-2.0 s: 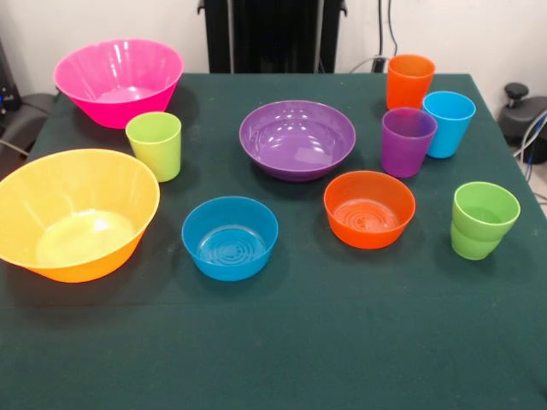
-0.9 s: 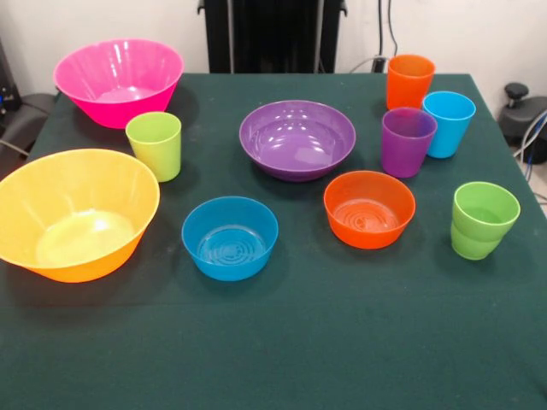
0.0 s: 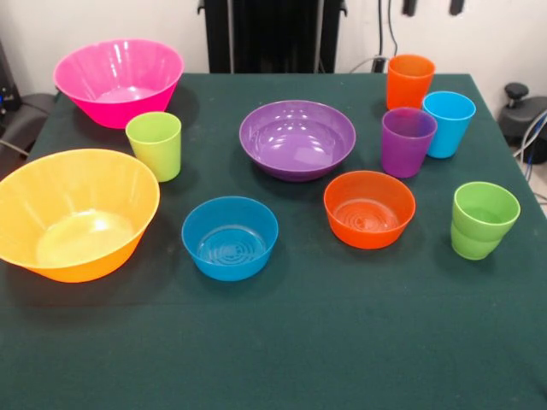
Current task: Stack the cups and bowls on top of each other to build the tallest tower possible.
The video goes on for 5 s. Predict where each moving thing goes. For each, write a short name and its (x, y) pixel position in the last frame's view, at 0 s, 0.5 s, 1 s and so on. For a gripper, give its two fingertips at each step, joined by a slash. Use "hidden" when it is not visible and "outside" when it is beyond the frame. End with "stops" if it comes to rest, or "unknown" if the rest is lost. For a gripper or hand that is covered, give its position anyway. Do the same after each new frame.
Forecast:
gripper: (452, 13)/(418, 14) (414, 57)/(384, 58) (402, 70)/(374, 71) (389, 65)/(360, 66) (354, 80)/(325, 82) (337, 88)/(309, 91) (323, 86)/(295, 89) (307, 89)/(279, 93) (315, 90)/(286, 95) (317, 91)/(288, 98) (295, 98)/(265, 105)

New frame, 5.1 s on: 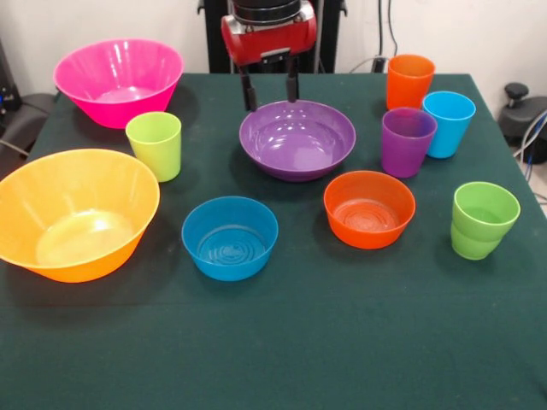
gripper: (291, 99)/(261, 106) (280, 103)/(250, 110) (262, 109)/(233, 115) (258, 117)/(231, 124) (241, 117)/(213, 124) (222, 116)/(193, 123) (222, 116)/(193, 123) (223, 116)/(194, 123) (212, 112)/(183, 119) (196, 106)/(167, 112) (194, 101)/(165, 107)

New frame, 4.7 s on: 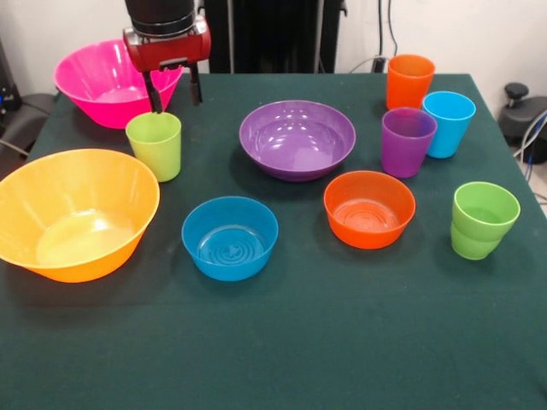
light green cup: (156, 146) (156, 146) (156, 146) (156, 146) (157, 144) (167, 132) (170, 128) (167, 136) (153, 143) stops
gripper: (195, 102)/(166, 108) (194, 101)/(166, 107) (199, 104)/(171, 111) (196, 106)/(169, 112) (200, 112)/(174, 119) (207, 116)/(184, 124) (207, 116)/(184, 124) (206, 104)/(179, 110) (214, 98)/(185, 104) stops

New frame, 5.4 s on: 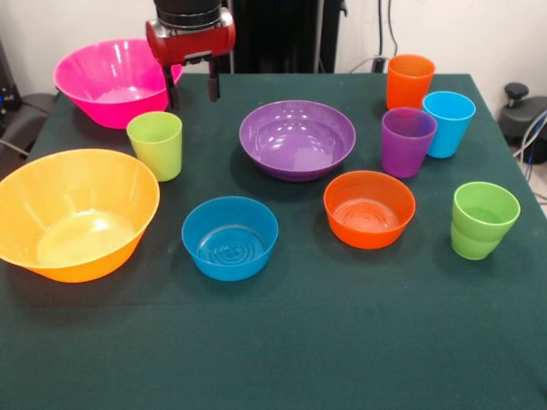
gripper: (212, 98)/(184, 105) (197, 96)/(169, 103) (197, 97)/(168, 103) (200, 94)/(172, 101) (208, 88)/(181, 95) (213, 85)/(186, 92) (216, 83)/(189, 90) (218, 81)/(192, 88) (214, 81)/(188, 89) (194, 79)/(167, 89) (202, 83)/(177, 94)

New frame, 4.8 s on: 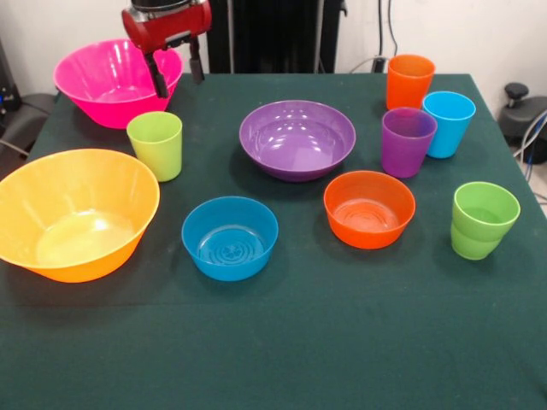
light green cup: (156, 145) (156, 145) (156, 145) (156, 145) (156, 145) (156, 145) (156, 145) (161, 144) (170, 142) (172, 142) (165, 143)
gripper: (198, 82)/(172, 92) (208, 85)/(183, 96) (203, 91)/(178, 102) (198, 99)/(173, 108) (199, 106)/(175, 116) (197, 113)/(173, 123) (190, 116)/(167, 125) (182, 118)/(159, 127) (202, 124)/(181, 134) (204, 125)/(183, 136) (191, 121)/(168, 131)

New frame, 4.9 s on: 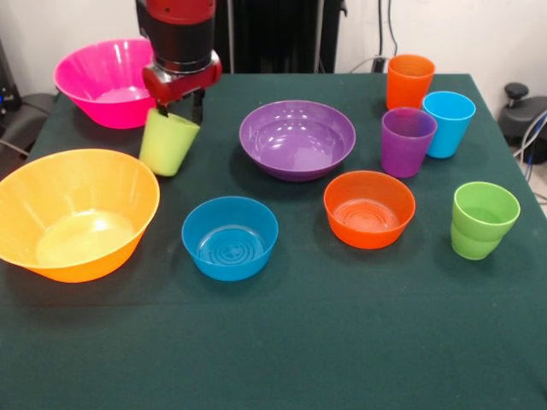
light green cup: (168, 142) (153, 148) (147, 151) (147, 151) (147, 151) (147, 151) (150, 150) (165, 142) (170, 140) (165, 144) (150, 151)
gripper: (197, 123)/(176, 134) (165, 114)/(141, 122) (165, 114)/(140, 122) (177, 117)/(153, 126) (181, 119)/(157, 128) (181, 121)/(157, 130) (189, 131)/(167, 140) (206, 136)/(185, 147) (208, 137)/(187, 147) (201, 139)/(188, 145) (174, 144)/(174, 144)

